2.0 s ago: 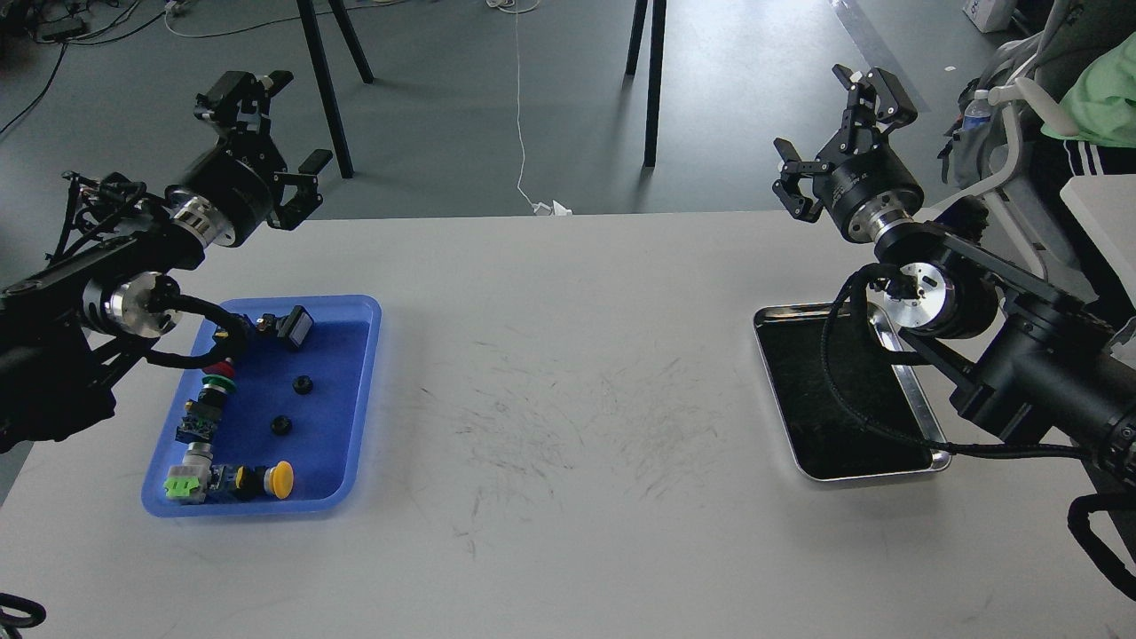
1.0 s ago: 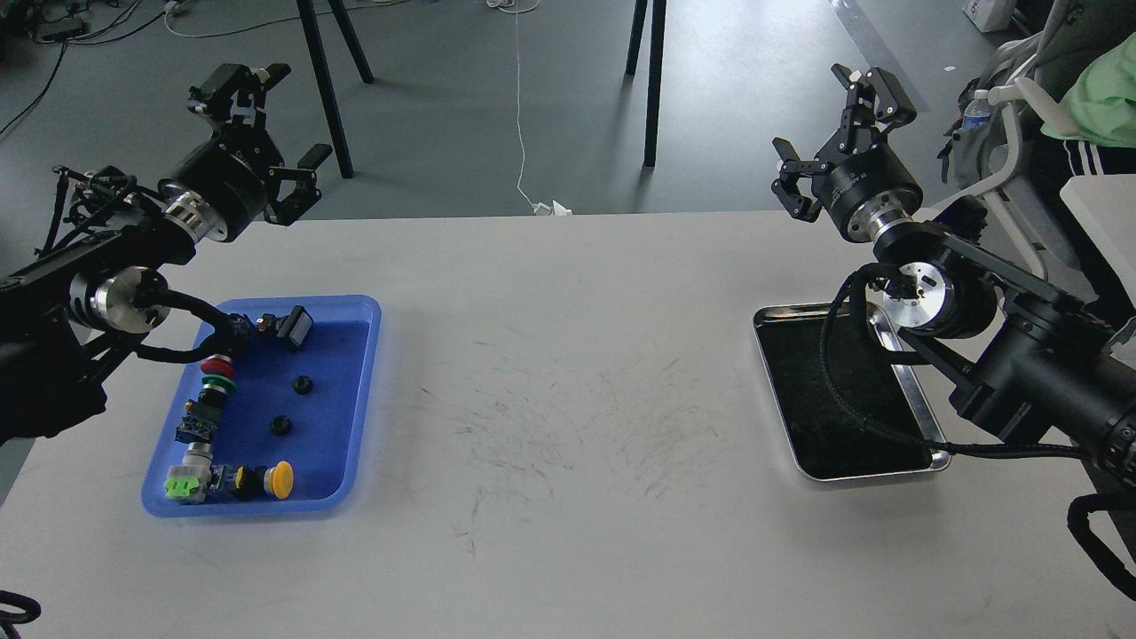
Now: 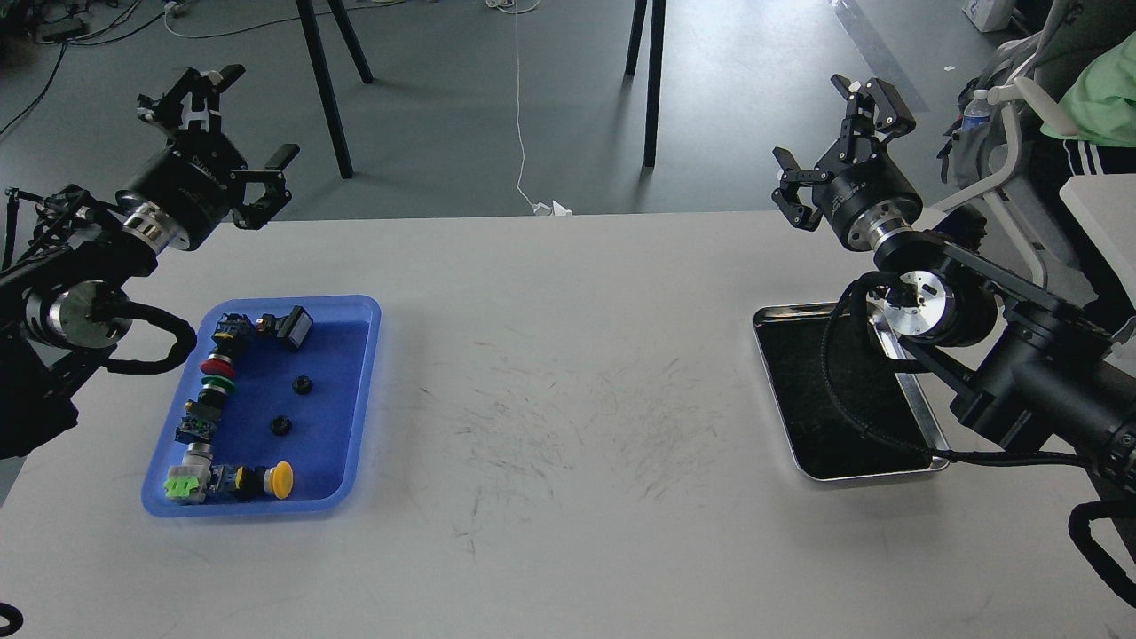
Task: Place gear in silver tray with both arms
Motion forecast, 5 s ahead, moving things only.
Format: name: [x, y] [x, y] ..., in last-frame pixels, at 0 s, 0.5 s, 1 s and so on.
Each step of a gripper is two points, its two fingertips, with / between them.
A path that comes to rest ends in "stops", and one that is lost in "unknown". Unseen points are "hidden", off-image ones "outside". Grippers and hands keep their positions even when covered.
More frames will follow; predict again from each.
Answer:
robot's left gripper: [225, 72]/[281, 143] [221, 75]/[281, 143] [270, 103]/[320, 172] [271, 104]/[319, 173] [269, 103]/[317, 172] [273, 111]/[317, 181] [260, 90]/[309, 161] [272, 85]/[317, 157] [270, 81]/[317, 153] [268, 82]/[315, 154] [254, 75]/[303, 147]
robot's right gripper: [838, 81]/[784, 146] [831, 81]/[777, 146] [834, 72]/[776, 137] [825, 70]/[766, 134] stops

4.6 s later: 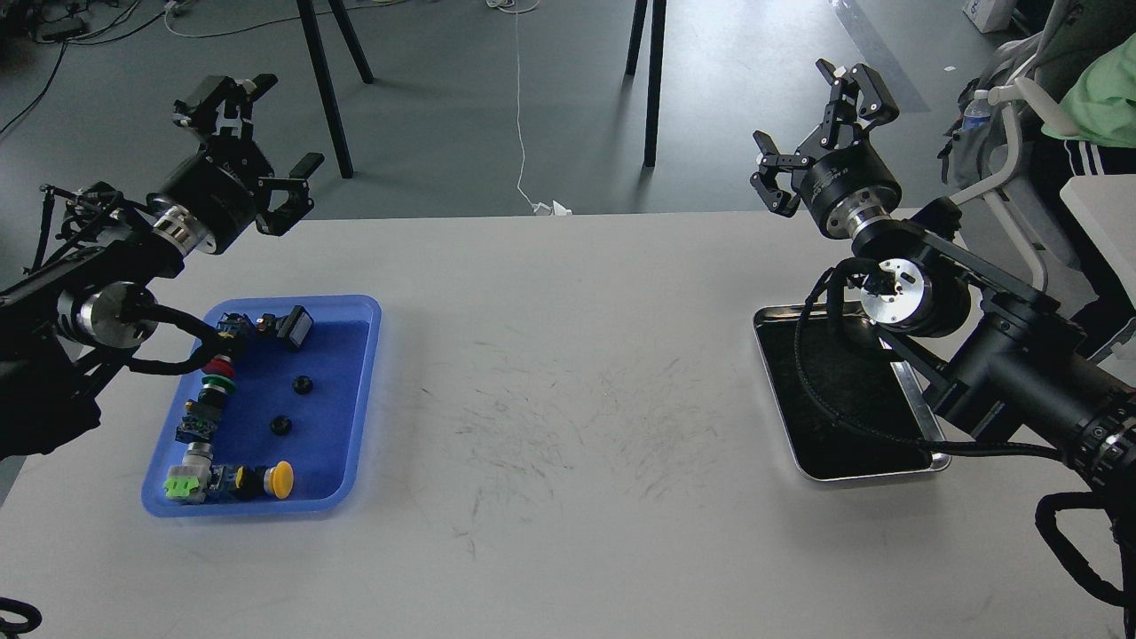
robot's left gripper: [269, 82]/[315, 154] [250, 72]/[299, 144] [250, 67]/[301, 138] [249, 64]/[298, 136] [253, 78]/[297, 149] [259, 92]/[296, 162] [218, 51]/[266, 122] [248, 79]/[293, 147] [331, 117]/[327, 180] [329, 166]/[304, 210] [332, 238]/[287, 251]
robot's right gripper: [823, 66]/[764, 130] [823, 67]/[764, 131] [823, 71]/[764, 135] [810, 82]/[755, 147] [810, 83]/[755, 148] [809, 84]/[755, 148] [809, 87]/[755, 151] [809, 90]/[755, 154] [806, 94]/[752, 158] stops

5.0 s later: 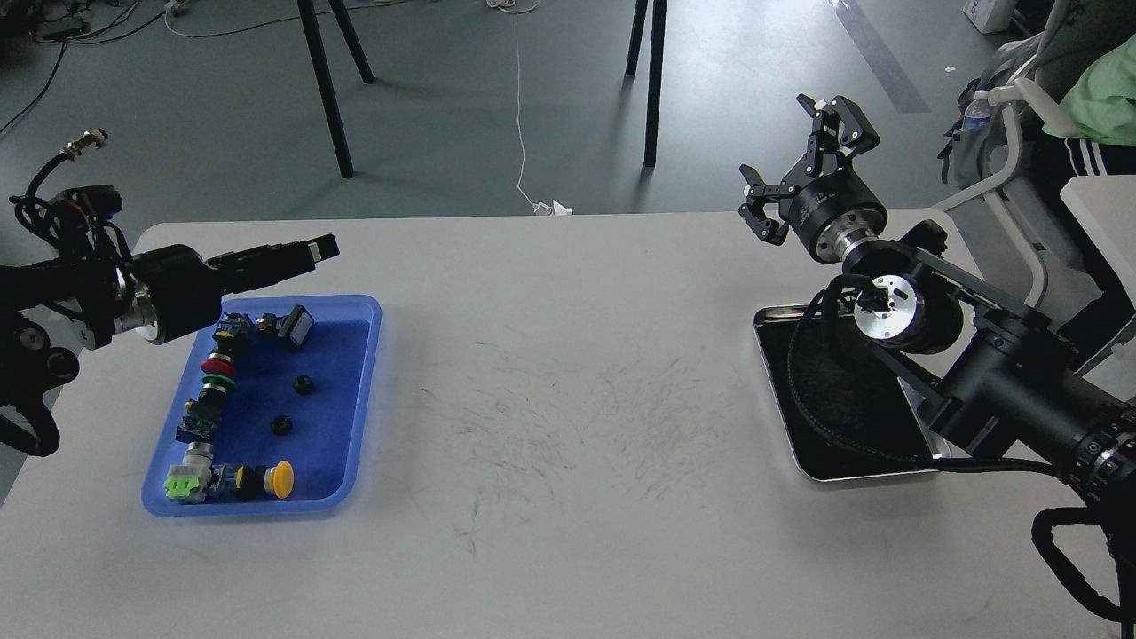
robot's left gripper: [332, 240]/[286, 252] [329, 319]/[281, 311] [328, 357]/[282, 344] [332, 377]/[290, 364] [330, 379]/[291, 367] [326, 386]/[289, 375] [334, 383]/[302, 373] [323, 383]/[297, 374] [323, 381]/[304, 374] [317, 375]/[301, 369] [320, 372]/[294, 363]

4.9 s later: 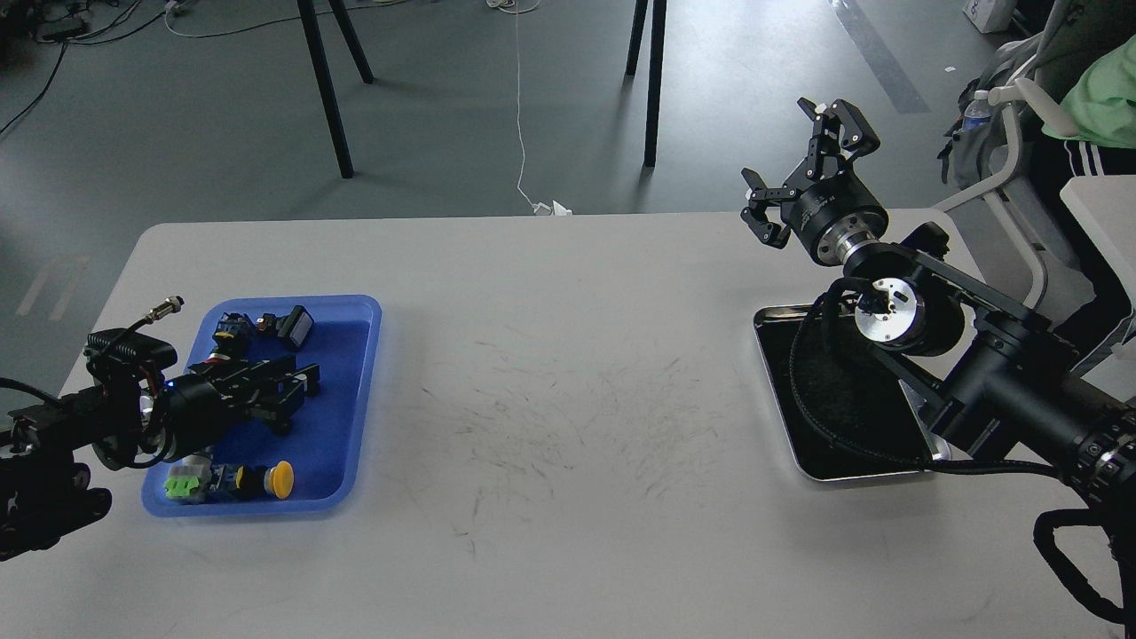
robot's left gripper: [318, 371]/[292, 362] [322, 378]/[292, 368] [338, 385]/[308, 374] [336, 397]/[312, 388] [328, 390]/[311, 384] [317, 379]/[303, 374] [320, 372]/[306, 367] [331, 300]/[316, 295] [427, 243]/[414, 236] [624, 326]/[618, 320] [662, 368]/[656, 361]

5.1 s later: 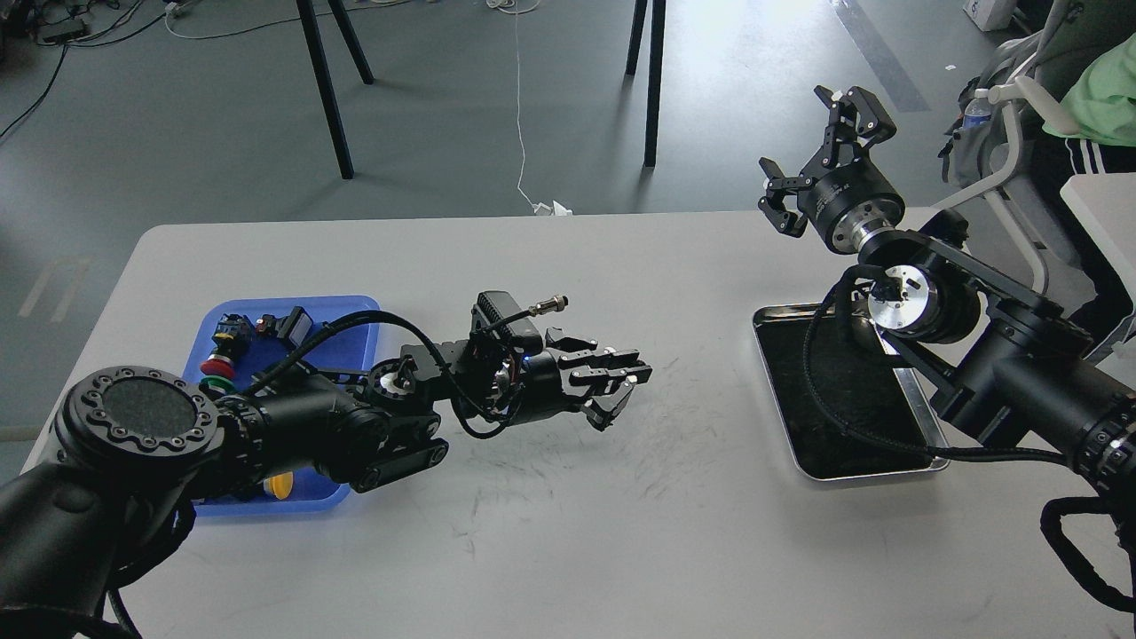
robot's left gripper: [647, 369]/[642, 363] [648, 380]/[642, 372] [654, 383]/[643, 370] [659, 384]/[637, 359] [675, 314]/[633, 283] [505, 148]/[454, 149] [348, 83]/[322, 128] [272, 56]/[291, 128] [263, 67]/[291, 141] [228, 74]/[266, 148] [217, 75]/[255, 149]
robot's right gripper: [821, 92]/[769, 157] [820, 93]/[769, 158] [820, 92]/[768, 157] [820, 85]/[769, 151] [807, 84]/[773, 155] [753, 113]/[756, 182] [696, 154]/[732, 202] [630, 272]/[685, 263] [646, 351]/[689, 308] [635, 387]/[665, 337] [647, 402]/[676, 353]

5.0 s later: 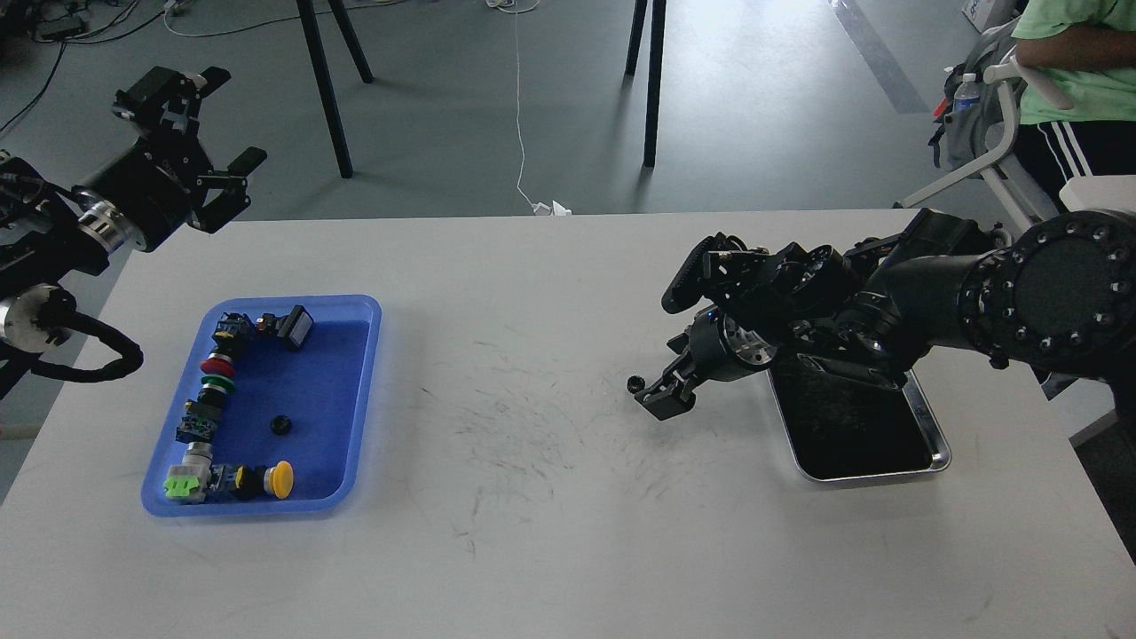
small black gear: [635, 383] [635, 383] [635, 383] [635, 383] [635, 383] [635, 383] [635, 383] [631, 358] [687, 325] [803, 328] [827, 346]
robot's left gripper: [218, 75]/[256, 149] [207, 69]/[247, 144] [199, 70]/[240, 144] [194, 71]/[236, 145] [187, 69]/[230, 144] [178, 70]/[221, 145] [177, 74]/[220, 148] [178, 78]/[221, 151] [199, 85]/[240, 158] [208, 90]/[248, 162] [208, 97]/[248, 168]
robot's right gripper: [647, 401]/[677, 353] [635, 394]/[667, 347] [625, 399]/[654, 357] [631, 403]/[654, 369] [630, 398]/[650, 368] [626, 396]/[642, 373] [632, 393]/[640, 381] [629, 366]/[632, 360] [681, 329]/[685, 323] [809, 342]/[813, 336] [828, 358]/[833, 352]

